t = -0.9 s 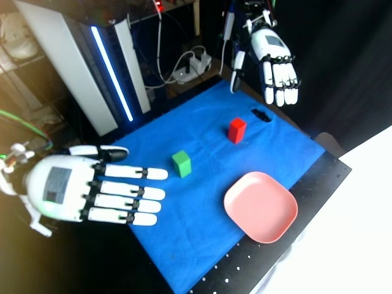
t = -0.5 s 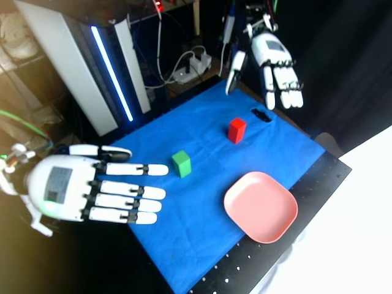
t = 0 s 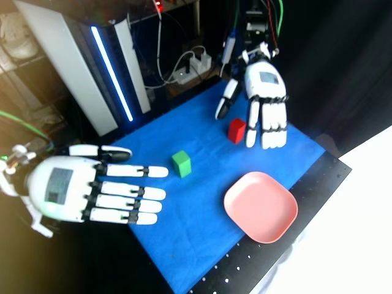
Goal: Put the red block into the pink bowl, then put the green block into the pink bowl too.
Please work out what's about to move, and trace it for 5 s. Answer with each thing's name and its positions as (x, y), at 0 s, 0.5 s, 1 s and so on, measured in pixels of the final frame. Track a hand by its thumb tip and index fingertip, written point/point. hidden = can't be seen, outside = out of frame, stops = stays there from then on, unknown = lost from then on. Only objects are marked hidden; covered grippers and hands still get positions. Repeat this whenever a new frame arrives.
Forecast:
red block: (237, 130) (238, 131) (244, 134) (258, 153) (259, 181) (265, 209) stops
green block: (181, 164) (181, 164) (181, 164) (181, 164) (181, 164) (181, 164) hidden hidden hidden (194, 164) (195, 165)
left robot hand: (130, 154)/(168, 172) (130, 156)/(168, 171) (131, 155)/(169, 173) (132, 157)/(170, 175) (134, 158)/(172, 175) (136, 156)/(174, 172) (150, 156)/(190, 166) (165, 157)/(206, 161) (179, 157)/(214, 159) (186, 159)/(212, 161) (193, 161)/(220, 163)
right robot hand: (218, 118)/(249, 146) (233, 126)/(243, 145) (238, 128)/(246, 143) (251, 144)/(263, 163) (250, 167)/(271, 189) (243, 158)/(286, 193) (239, 131)/(282, 155) (236, 104)/(277, 118) (235, 88)/(278, 94) stops

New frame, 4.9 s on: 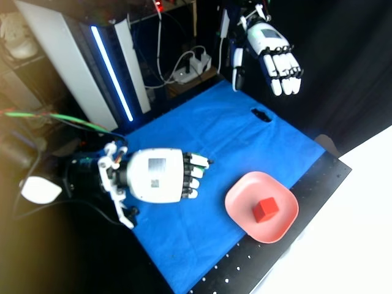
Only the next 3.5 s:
green block: (195, 165) hidden hidden hidden hidden (252, 203) stops
left robot hand: (187, 160)/(213, 162) (219, 166)/(250, 168) (252, 172)/(288, 175) (260, 168)/(304, 179) (247, 154)/(302, 172) (208, 143)/(263, 164) (154, 135)/(197, 159) (124, 144)/(148, 181)
right robot hand: (236, 91)/(277, 94) (236, 92)/(277, 97) (235, 93)/(276, 99) (234, 94)/(276, 100) (234, 94)/(276, 99) (233, 92)/(276, 93) (222, 79)/(268, 70) (219, 76)/(268, 70)

